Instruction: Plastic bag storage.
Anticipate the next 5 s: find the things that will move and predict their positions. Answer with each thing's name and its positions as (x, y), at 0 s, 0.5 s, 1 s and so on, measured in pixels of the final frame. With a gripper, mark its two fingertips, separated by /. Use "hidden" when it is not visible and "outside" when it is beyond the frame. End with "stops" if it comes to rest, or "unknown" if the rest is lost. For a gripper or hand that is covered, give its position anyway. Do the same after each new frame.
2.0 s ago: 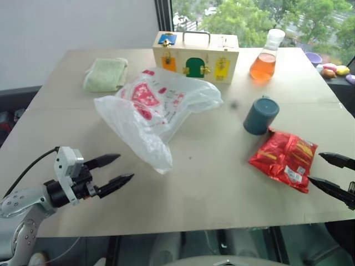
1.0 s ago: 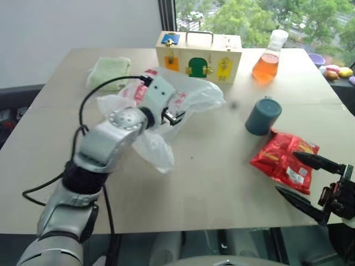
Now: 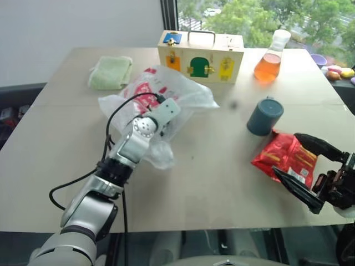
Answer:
white plastic bag with red print: (157, 109) (160, 107) (161, 110) (168, 115) (170, 116) (163, 110) (163, 115) (165, 114) (169, 111) stops
red snack packet: (287, 160) (288, 160) (287, 154) (241, 150) (210, 127) (179, 109) (169, 109) (171, 111) stops
dark teal mug: (263, 115) (263, 115) (263, 115) (261, 115) (261, 115) (258, 114) (258, 114) hidden hidden hidden (288, 134)
left gripper: (165, 117)/(168, 120) (167, 83)/(170, 85) (172, 89)/(175, 91) (184, 90)/(185, 92) (184, 92)/(186, 94) (191, 86)/(192, 89) (184, 100)/(185, 102) stops
right gripper: (294, 134)/(272, 167) (286, 154)/(264, 181) (291, 158)/(287, 166) (254, 157)/(251, 164) (224, 129)/(222, 137) (181, 120)/(179, 124) (187, 106)/(176, 132) (231, 97)/(216, 121) (272, 100)/(256, 121) (265, 122)/(246, 139) (314, 127)/(301, 130)

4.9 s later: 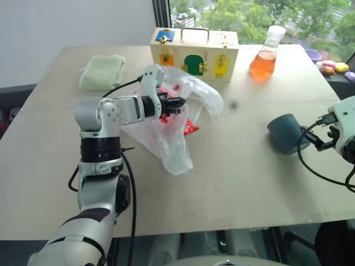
white plastic bag with red print: (169, 113) (169, 113) (169, 113) (166, 113) (160, 112) (156, 114) (157, 114) (159, 113) (161, 113) (163, 114) (166, 108)
red snack packet: (171, 112) (171, 112) (171, 112) (171, 113) (169, 116) (160, 125) (155, 124) (153, 124) (150, 124) (149, 124) (152, 123)
dark teal mug: (288, 134) (287, 134) (277, 136) (250, 130) (194, 114) (166, 120) (164, 119) (172, 121) stops
left gripper: (184, 100)/(186, 102) (183, 99)/(184, 101) (182, 99)/(183, 101) (180, 96)/(182, 98) (180, 89)/(181, 91) (179, 85)/(181, 88) (168, 87)/(170, 90) (172, 89)/(174, 91) (155, 142)/(158, 146) (141, 194)/(144, 201) (164, 143)/(167, 146)
right gripper: (314, 124)/(300, 128) (311, 136)/(303, 140) (292, 130)/(289, 136) (262, 121)/(260, 128) (206, 110)/(204, 115) (179, 113)/(177, 118) (198, 106)/(183, 116) (210, 95)/(204, 100) (221, 94)/(218, 98) (230, 95)/(227, 99) (234, 97)/(232, 101)

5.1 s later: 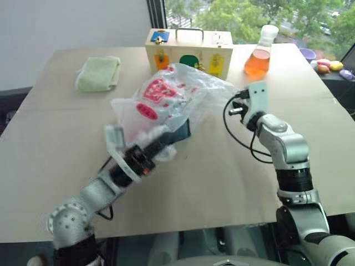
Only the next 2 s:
white plastic bag with red print: (167, 106) (184, 66) (202, 64) (211, 125) (208, 114)
red snack packet: (153, 123) (178, 97) (194, 98) (194, 131) (195, 129)
dark teal mug: (174, 122) (188, 92) (198, 79) (204, 108) (203, 102)
left gripper: (169, 132)/(172, 135) (130, 50)/(134, 51) (133, 11)/(136, 14) (158, 139)/(173, 147) (131, 137)/(150, 150)
right gripper: (235, 98)/(232, 102) (278, 37)/(275, 38) (298, 35)/(295, 40) (283, 153)/(266, 160) (296, 169)/(277, 188)

